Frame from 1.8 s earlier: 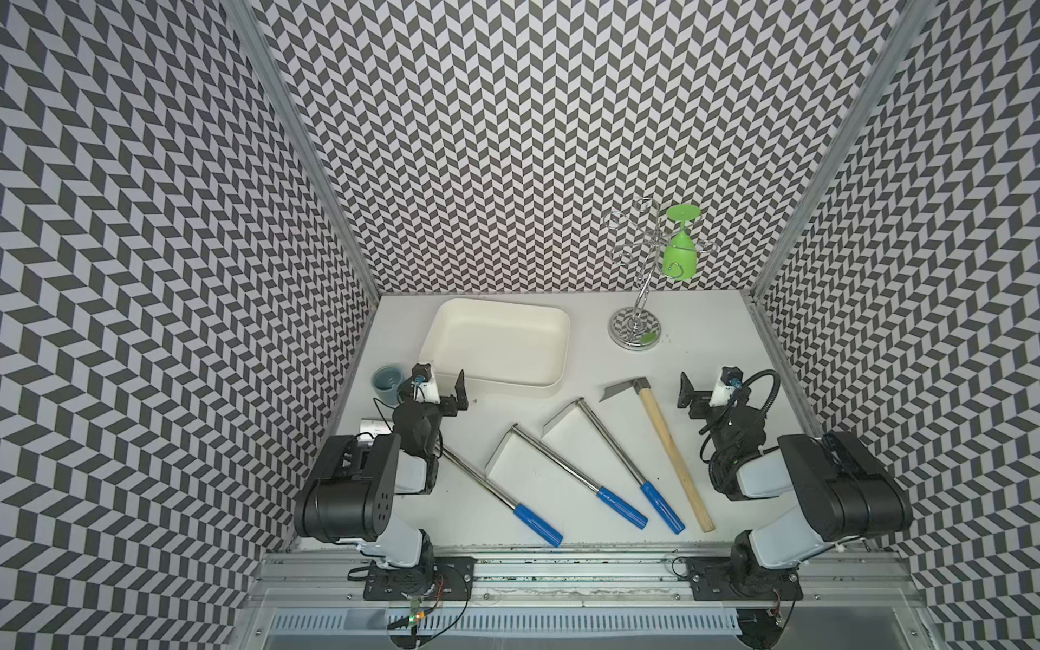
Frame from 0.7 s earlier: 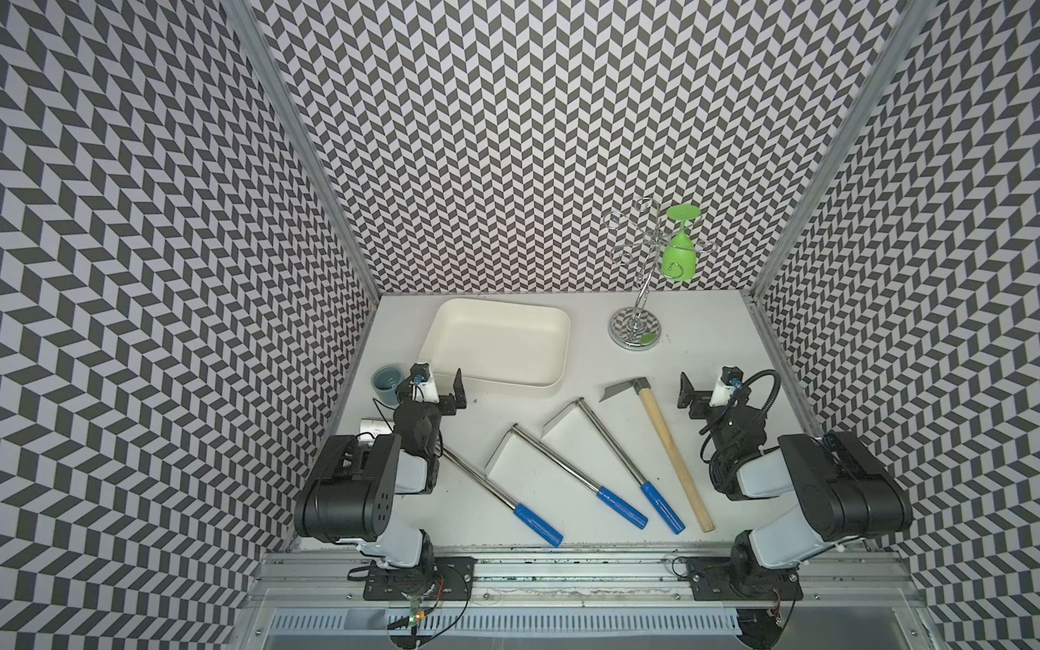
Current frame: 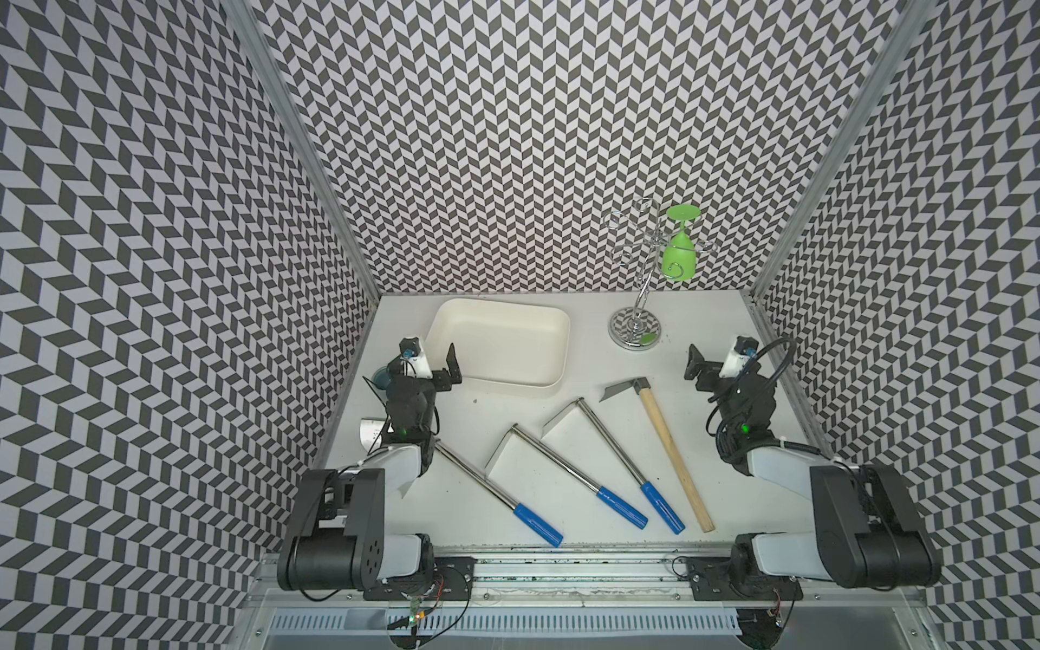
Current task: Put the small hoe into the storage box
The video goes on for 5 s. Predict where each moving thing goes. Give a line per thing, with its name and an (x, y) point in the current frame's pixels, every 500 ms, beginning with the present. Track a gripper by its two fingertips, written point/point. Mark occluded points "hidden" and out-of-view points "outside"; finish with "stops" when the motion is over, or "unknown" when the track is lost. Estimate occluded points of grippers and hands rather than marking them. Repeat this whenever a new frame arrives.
cream storage box: (496, 344) (496, 344) (496, 344) (496, 344) (496, 344) (503, 345) (516, 347) (527, 347) stops
left gripper: (413, 344)/(452, 343) (457, 276)/(476, 275) (461, 296)/(467, 309) (443, 306)/(444, 326) (434, 312)/(436, 331) (444, 318)/(446, 336) (456, 322)/(457, 341) (465, 325)/(465, 345) (467, 327)/(467, 347) (468, 328)/(468, 348) (467, 320)/(470, 338)
right gripper: (692, 344)/(730, 348) (630, 325)/(650, 328) (613, 341)/(626, 357) (603, 352)/(615, 372) (599, 357)/(613, 376) (601, 359)/(614, 377) (606, 358)/(617, 376) (610, 357)/(620, 375) (614, 356)/(623, 374) (621, 361)/(630, 379) (629, 380)/(641, 391)

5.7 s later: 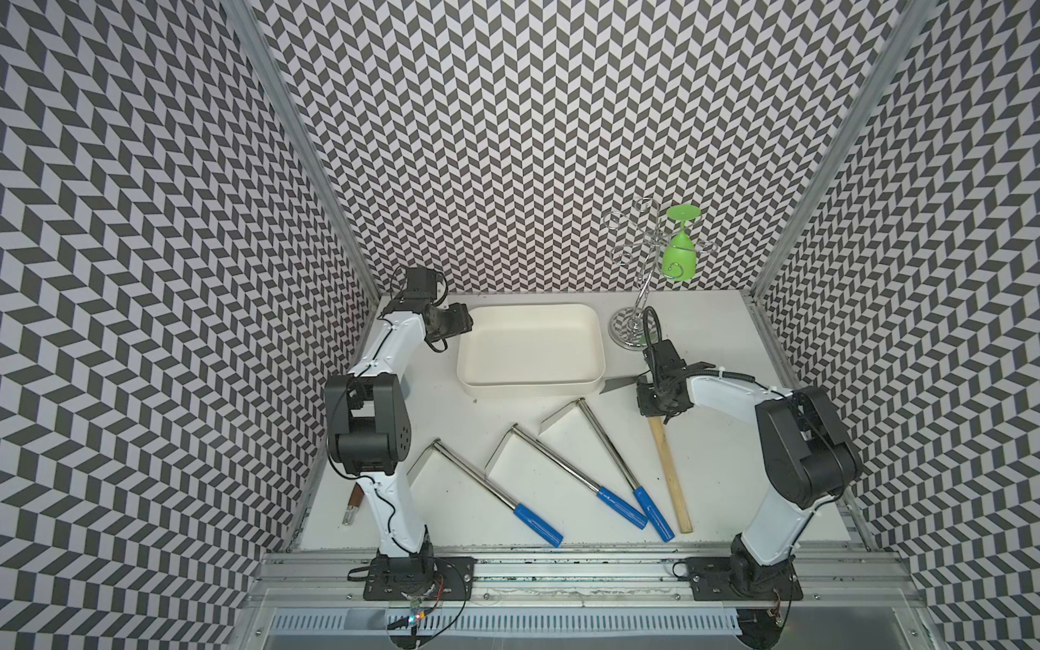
small hoe with wooden handle: (658, 444) (670, 442) (649, 377) (590, 314) (561, 302) (543, 300) (540, 316) (539, 331) (541, 340) (544, 353) (546, 354)
left gripper: (466, 307)/(473, 325) (466, 307)/(474, 325) (457, 293)/(467, 308) (434, 303)/(448, 316) (431, 320)/(447, 331) stops
right gripper: (642, 408)/(658, 408) (652, 406)/(670, 405) (621, 350)/(637, 346) (565, 293)/(580, 288) (537, 294)/(552, 288) (525, 294)/(539, 287) (521, 311)/(535, 303) (518, 326)/(531, 318) (518, 335)/(531, 327) (522, 348)/(533, 338) (520, 348)/(538, 335)

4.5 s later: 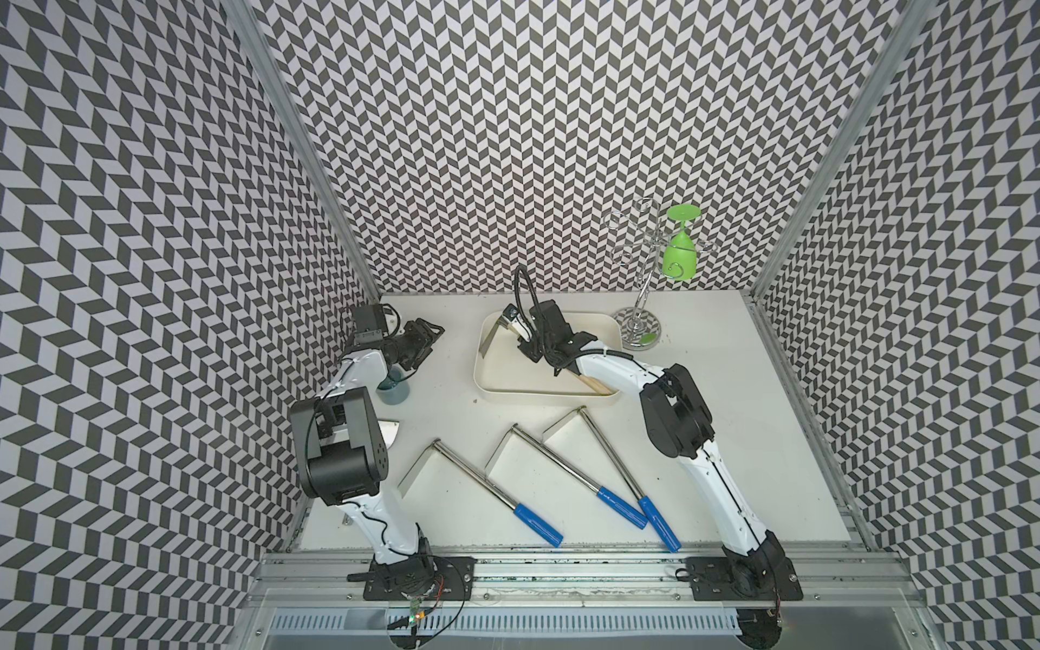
left gripper: (427, 320)/(444, 331) (427, 320)/(444, 331) (427, 320)/(444, 331) (427, 320)/(444, 331) (427, 320)/(444, 331) (429, 320)/(445, 331) (437, 323)/(453, 334) (451, 332)/(465, 344) (461, 337)/(474, 350) stops
right gripper: (522, 348)/(533, 338) (520, 348)/(538, 335) (518, 346)/(538, 333) (523, 351)/(543, 338) (525, 322)/(544, 314) (549, 317)/(567, 312) (564, 373)/(582, 364) (589, 416)/(607, 406) (604, 450)/(622, 441) (602, 458)/(618, 448) (603, 454)/(615, 448)

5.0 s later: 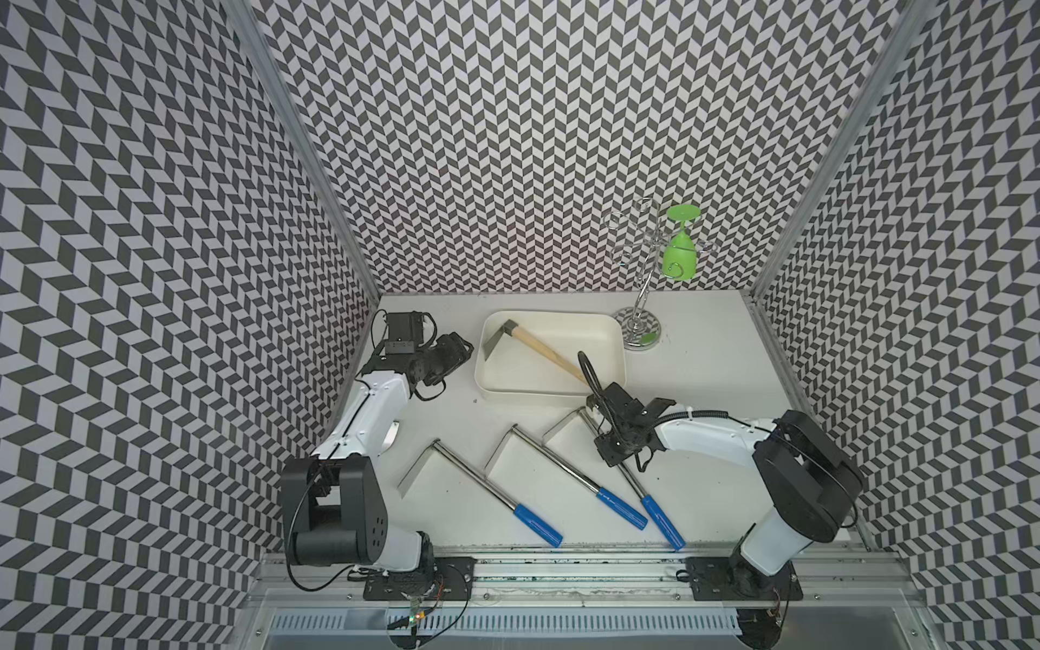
steel hoe with blue grip: (627, 476) (634, 468) (634, 440) (605, 368) (584, 349) (564, 330) (565, 339) (562, 346) stops
right gripper: (603, 455)/(614, 448) (608, 445)/(619, 439) (611, 421)/(622, 414) (584, 363)/(596, 357) (568, 346)/(579, 339) (551, 328)/(562, 322) (550, 338)/(561, 331) (544, 343)/(556, 336) stops

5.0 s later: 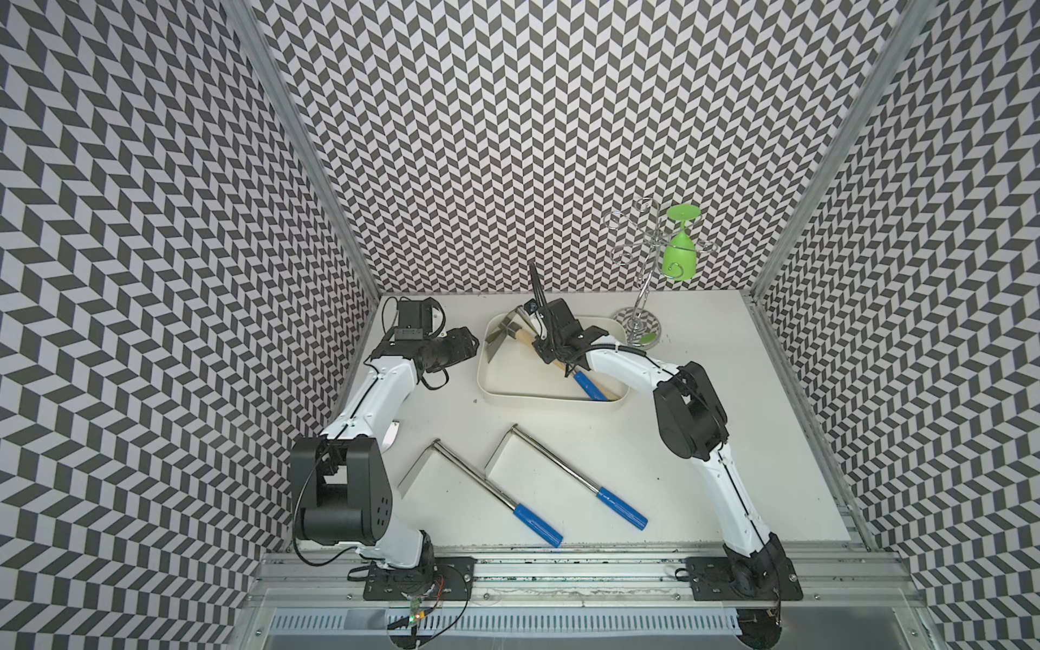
steel hoe with blue grip: (557, 353) (559, 352) (562, 352) (576, 368) (563, 353) (564, 360) (561, 357) (561, 356) (561, 352) (558, 343) (550, 339)

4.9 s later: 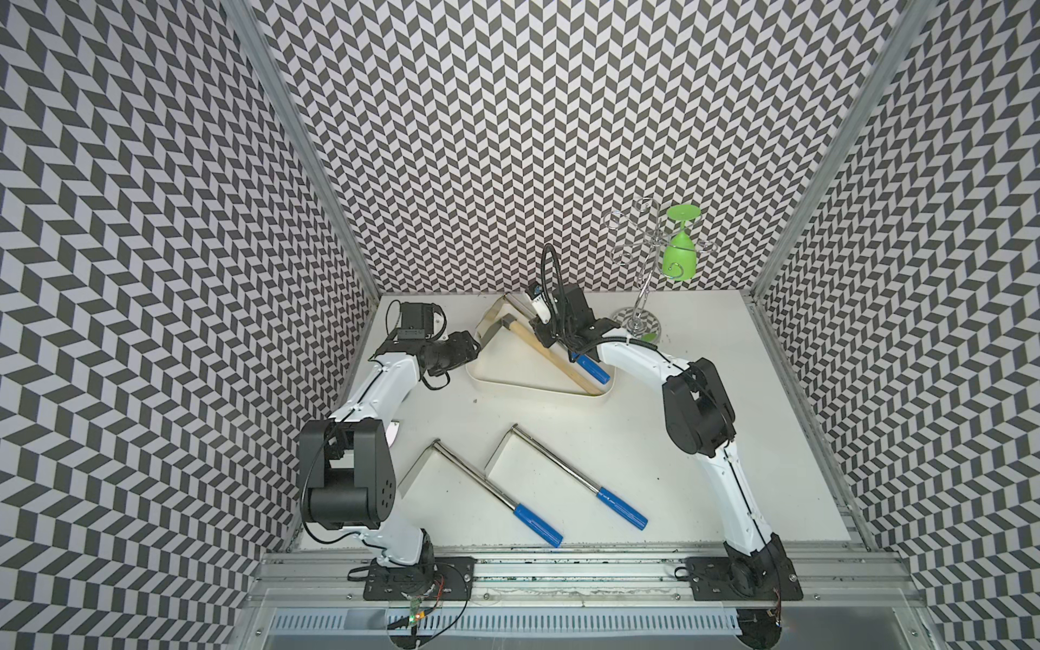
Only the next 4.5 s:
left gripper: (470, 333)/(479, 349) (468, 333)/(478, 349) (468, 333)/(478, 349) (468, 333)/(478, 349) (468, 333)/(478, 349) (468, 333)/(478, 349) (468, 333)/(478, 349) (481, 336)/(491, 351) (504, 350)/(515, 367) (534, 367)/(536, 386)
right gripper: (538, 335)/(549, 328) (537, 333)/(548, 327) (538, 339)/(549, 333) (539, 344)/(551, 338) (538, 346)/(554, 336) (537, 338)/(555, 329) (538, 329)/(557, 321) (558, 283)/(578, 279) (567, 326)/(587, 321) (582, 332)/(601, 328)

